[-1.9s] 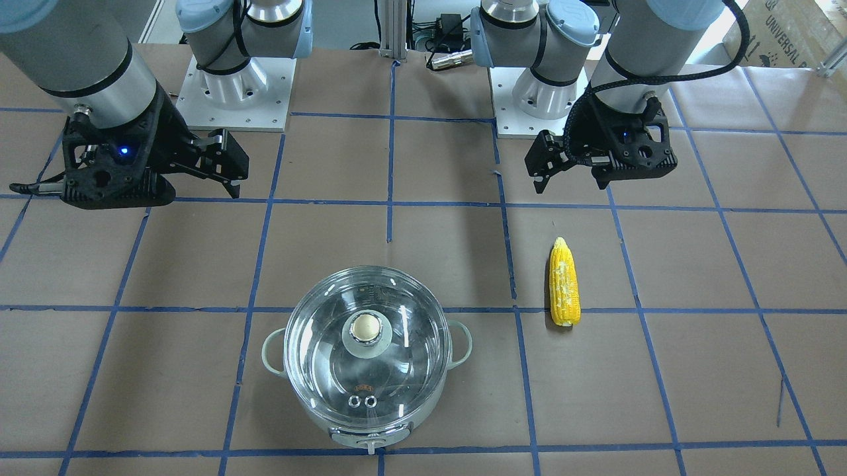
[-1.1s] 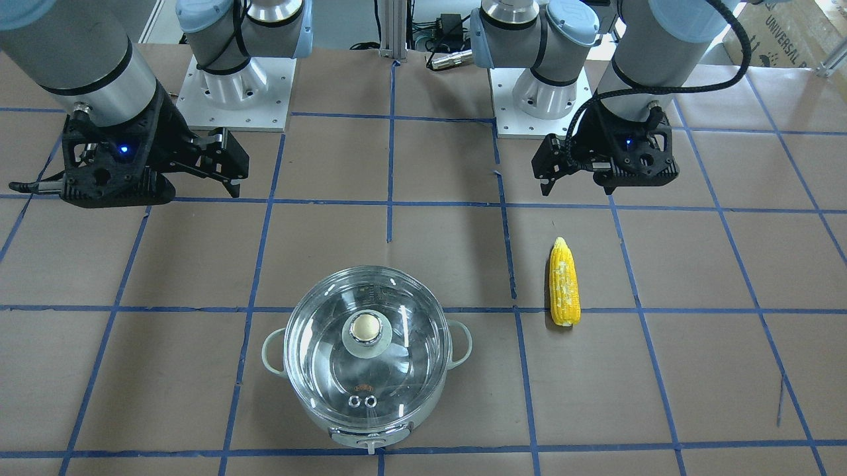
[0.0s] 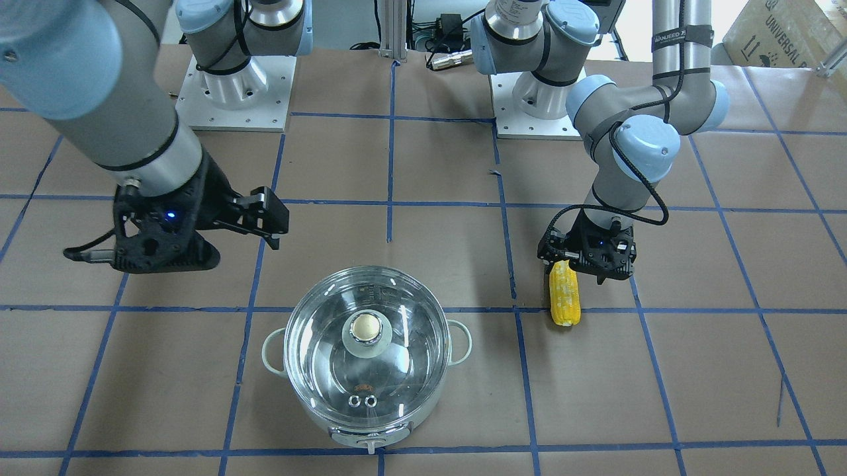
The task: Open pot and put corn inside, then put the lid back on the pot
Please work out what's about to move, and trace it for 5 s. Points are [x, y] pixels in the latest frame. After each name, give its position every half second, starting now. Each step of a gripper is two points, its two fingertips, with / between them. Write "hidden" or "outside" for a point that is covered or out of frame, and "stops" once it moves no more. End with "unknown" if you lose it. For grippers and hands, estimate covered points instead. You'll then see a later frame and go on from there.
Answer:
yellow corn cob: [564, 283] [564, 283] [575, 274] [594, 260] [613, 246] [626, 228] [635, 206] [611, 211] [541, 235] [465, 274] [397, 324]
glass pot lid with knob: [367, 345] [367, 345] [367, 345] [367, 345] [367, 345] [367, 345] [367, 345] [325, 358] [242, 376] [183, 390] [160, 397]
robot's left gripper: [596, 280]/[550, 271] [591, 286]/[548, 277] [587, 292]/[547, 283] [582, 292]/[558, 288] [607, 269]/[600, 268] [644, 222]/[638, 221] [643, 213]/[637, 212] [622, 218]/[616, 218] [547, 237]/[541, 236] [449, 284]/[443, 284] [402, 321]/[395, 321]
robot's right gripper: [275, 245]/[207, 249] [343, 300]/[276, 298] [395, 316]/[333, 309] [394, 321]/[333, 316] [393, 334]/[333, 329] [388, 335]/[341, 331] [381, 336]/[348, 333] [349, 341]/[313, 338] [245, 371]/[207, 369] [179, 387]/[140, 386] [173, 390]/[134, 389]

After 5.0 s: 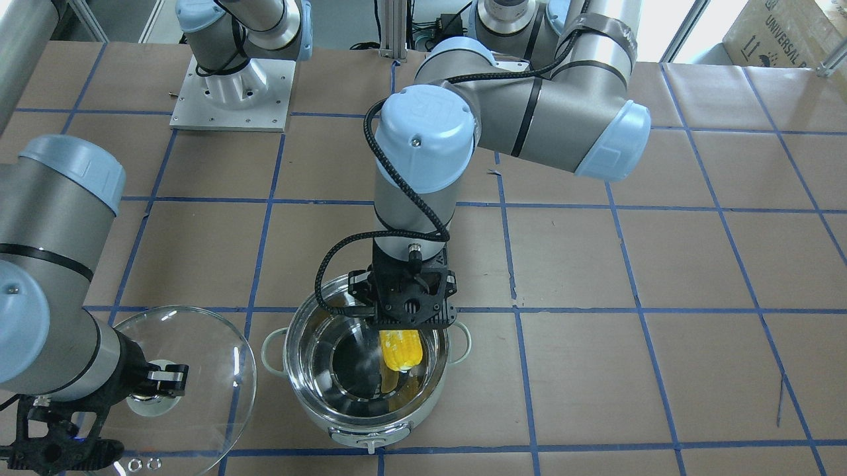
yellow corn cob: [398, 321] [385, 350] [383, 355] stops
glass pot lid with knob: [160, 397] [158, 398] [170, 394] [184, 389] [272, 374] [344, 360] [364, 353] stops
robot's left gripper: [404, 317]/[398, 317] [387, 350]/[381, 350] [398, 348]/[368, 350] [439, 342]/[376, 342] [566, 304]/[499, 296] [609, 233]/[545, 228] [620, 198]/[558, 193] [612, 205]/[552, 201] [615, 194]/[554, 192] [607, 190]/[547, 191] [605, 180]/[546, 184]
robot's right gripper: [174, 390]/[135, 389] [170, 391]/[130, 390] [172, 391]/[133, 390] [176, 387]/[135, 386] [291, 360]/[253, 359] [370, 342]/[335, 340] [386, 339]/[351, 337] stops

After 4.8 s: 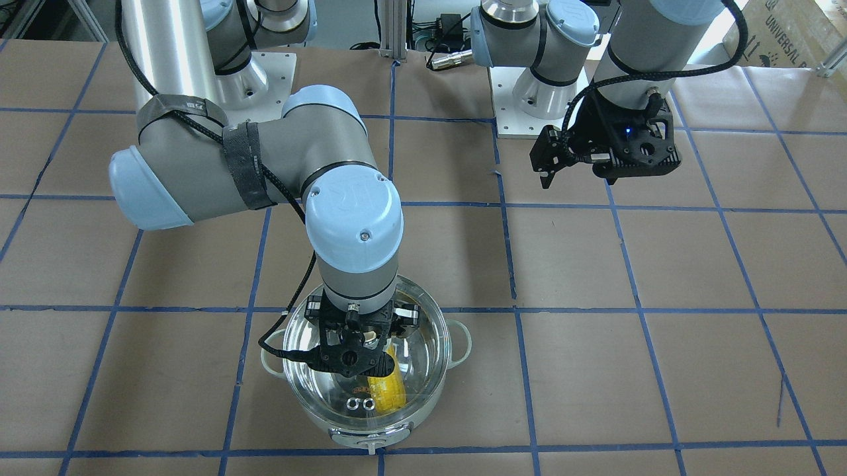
robot's right gripper: [382, 337]/[349, 334] [390, 340]/[341, 335] [354, 338]/[288, 330] [257, 258]/[184, 253] [234, 198]/[160, 194] [238, 206]/[167, 199] [240, 211]/[171, 204] [238, 210]/[168, 203] [254, 207]/[187, 202] [264, 193]/[196, 189] [255, 254]/[185, 252]

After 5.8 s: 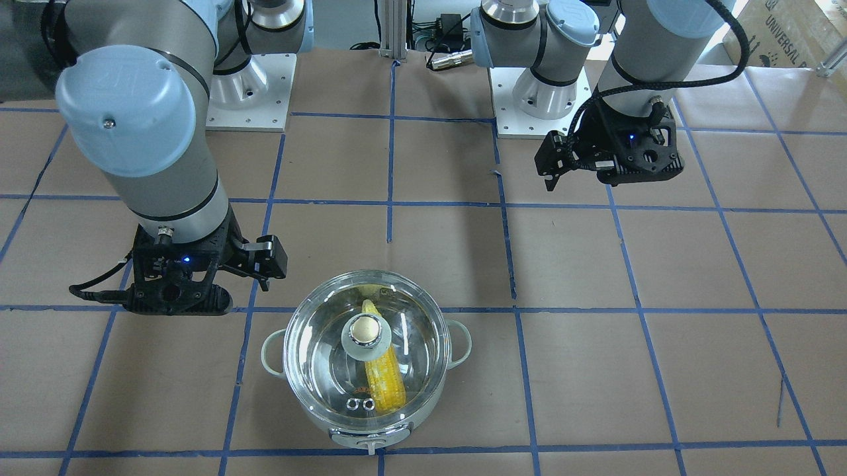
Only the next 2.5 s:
robot's right gripper: [265, 285]/[193, 284] [268, 265]/[195, 264] [280, 230]/[207, 232] [269, 212]/[193, 212] [264, 208]/[190, 207] [269, 228]/[195, 228]

